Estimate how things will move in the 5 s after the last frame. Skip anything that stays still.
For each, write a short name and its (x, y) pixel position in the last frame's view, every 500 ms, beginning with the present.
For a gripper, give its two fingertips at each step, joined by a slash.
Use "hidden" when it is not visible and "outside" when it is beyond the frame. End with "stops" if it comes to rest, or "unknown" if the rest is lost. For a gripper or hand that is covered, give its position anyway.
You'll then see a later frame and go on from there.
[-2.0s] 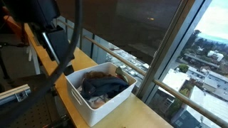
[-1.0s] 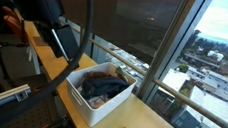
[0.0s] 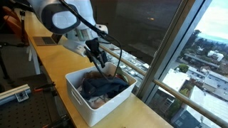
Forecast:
navy blue garment: (103, 87) (103, 89) (102, 91) (102, 92) (102, 90) (100, 82) (93, 64) (73, 41) (50, 33) (66, 43) (68, 51)
red plush radish with green leaves: (121, 75) (121, 76) (120, 77) (120, 81) stops
gripper: (103, 67)/(93, 62) (106, 83)/(97, 78) (99, 94)/(91, 88) (98, 98)/(92, 93) (95, 94)/(94, 92) (95, 76)/(95, 76) (97, 45)/(97, 45) (73, 19)/(73, 19) (57, 17)/(57, 17) (67, 23)/(67, 23) (70, 29)/(70, 29)

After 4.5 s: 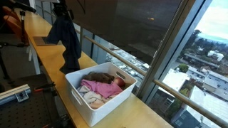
navy blue garment: (67, 43) (68, 52) (69, 61) (69, 68) stops
bright pink garment: (102, 89) (102, 89) (102, 89) (102, 89) (102, 89) (102, 89) (101, 89) (100, 87) (98, 82) (91, 55) (84, 29)
off-white garment: (94, 96) (94, 96) (94, 96) (94, 96) (94, 96) (94, 96) (94, 96) (95, 96) (95, 92) (89, 69) (83, 46)
gripper: (67, 23)/(67, 23) (70, 30)/(70, 30) (82, 32)/(75, 31) (102, 45)/(91, 43) (111, 73)/(101, 69) (109, 93)/(100, 87) (107, 97)/(99, 92) (106, 96)/(103, 94) (105, 88)/(105, 88) (108, 63)/(108, 63) (102, 29)/(102, 29)

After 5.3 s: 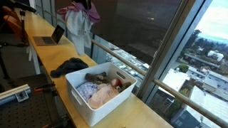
bright pink garment: (79, 11) (77, 30) (74, 48) (72, 65) stops
off-white garment: (79, 30) (76, 46) (73, 61) (69, 75) stops
lavender checked garment: (88, 91) (88, 91) (88, 91) (88, 91) (88, 91) (88, 91) (88, 92) (88, 94) (87, 92) (87, 85) (86, 70)
pale peach garment: (103, 96) (103, 96) (103, 96) (103, 96) (103, 96) (103, 96) (103, 96) (102, 97) (102, 95) (103, 84) (104, 64)
gripper: (86, 15)/(86, 15) (77, 22)/(77, 22) (78, 31)/(73, 31) (90, 35)/(80, 33) (104, 52)/(93, 49) (106, 82)/(96, 76) (94, 100)/(84, 93) (89, 105)/(81, 98) (88, 99)/(86, 97) (96, 82)/(95, 81) (99, 44)/(97, 44)

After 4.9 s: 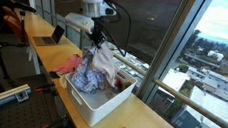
lavender checked garment: (87, 72) (81, 54) (74, 37) (67, 31) (62, 28) (65, 40) (67, 59) (66, 60) stops
pale peach garment: (105, 66) (97, 54) (90, 44) (84, 37) (78, 33) (79, 44) (84, 60) (84, 63) (83, 65) stops
gripper: (99, 50)/(97, 49) (92, 18)/(90, 18) (82, 11)/(80, 11) (71, 6)/(70, 6) (69, 4)/(68, 4) (73, 13)/(71, 12) (80, 23)/(74, 21) (88, 27)/(77, 25) (103, 44)/(92, 41) (111, 69)/(101, 64) (112, 86)/(102, 79)

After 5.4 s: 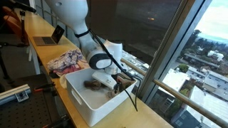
small patterned cloth item: (112, 95) (112, 95) (113, 95) (114, 94) (111, 77) (108, 60) hidden hidden hidden hidden hidden
gripper: (115, 92)/(105, 86) (120, 96)/(109, 92) (120, 97)/(112, 94) (119, 97)/(117, 96) (118, 86)/(118, 86) (114, 60)/(113, 59) (95, 43)/(95, 43) (89, 47)/(84, 47) (100, 51)/(89, 50) (117, 58)/(105, 56) (126, 64)/(116, 62)

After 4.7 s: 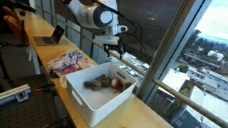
red plush radish with green leaves: (119, 85) (119, 85) (119, 85) (119, 85) (119, 85) (120, 82) (122, 78) (124, 73) (104, 59) (80, 50) (76, 51)
gripper: (121, 59)/(109, 57) (129, 68)/(118, 65) (129, 76)/(119, 72) (124, 84)/(115, 79) (122, 84)/(114, 78) (122, 88)/(116, 83) (120, 86)/(118, 85) (124, 69)/(122, 68) (104, 51)/(102, 50) (78, 45)/(76, 45) (77, 49)/(74, 48)

